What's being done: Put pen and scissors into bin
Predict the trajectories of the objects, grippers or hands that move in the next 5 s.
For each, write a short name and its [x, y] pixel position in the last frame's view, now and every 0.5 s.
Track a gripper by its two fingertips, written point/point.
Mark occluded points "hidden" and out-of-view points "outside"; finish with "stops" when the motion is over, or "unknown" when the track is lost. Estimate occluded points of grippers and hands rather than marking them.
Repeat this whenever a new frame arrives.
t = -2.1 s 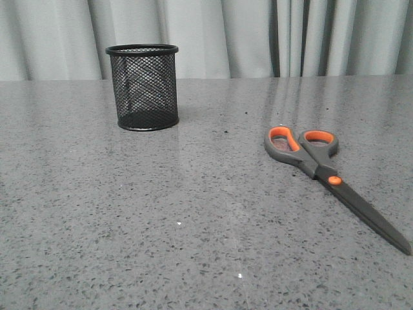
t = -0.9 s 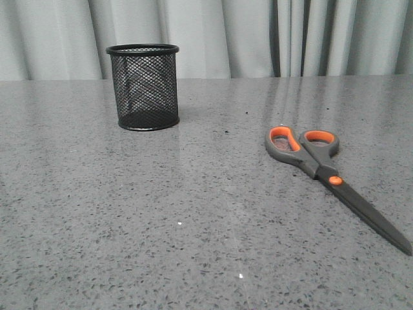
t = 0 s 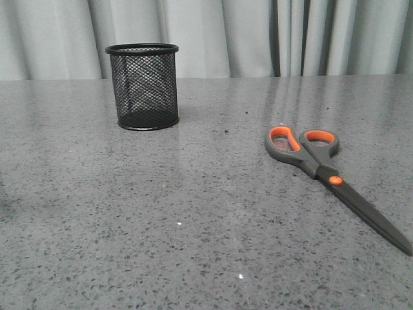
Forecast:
pink pen: hidden hidden [6, 132] hidden hidden [146, 35] [137, 74] stops
grey and orange scissors: [326, 173] [326, 173] [326, 173] [326, 173] [326, 173] [326, 173] [326, 173] [326, 173] [326, 173] [326, 173] [315, 149]
robot's left gripper: outside [2, 165]/[23, 161] [20, 188]/[28, 187] outside outside [187, 31]/[204, 25] outside outside stops
robot's right gripper: outside outside outside outside outside outside outside [339, 104]/[376, 105] [299, 160]/[339, 157] [294, 177]/[330, 175] [288, 134]/[305, 133]

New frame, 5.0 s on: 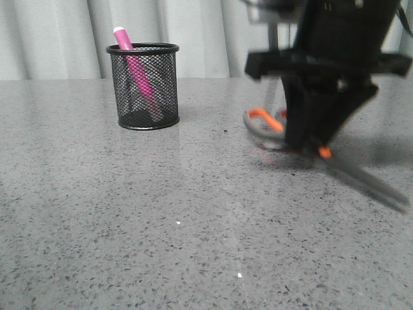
pink pen: [139, 75] [142, 75] [145, 76] [149, 75] stops
grey and orange scissors: [315, 149] [237, 94] [159, 40] [129, 28] [128, 43] [127, 49] stops
robot's right gripper: [288, 134]/[305, 133] outside outside [129, 28]/[143, 28] [119, 24]/[150, 26] outside outside stops

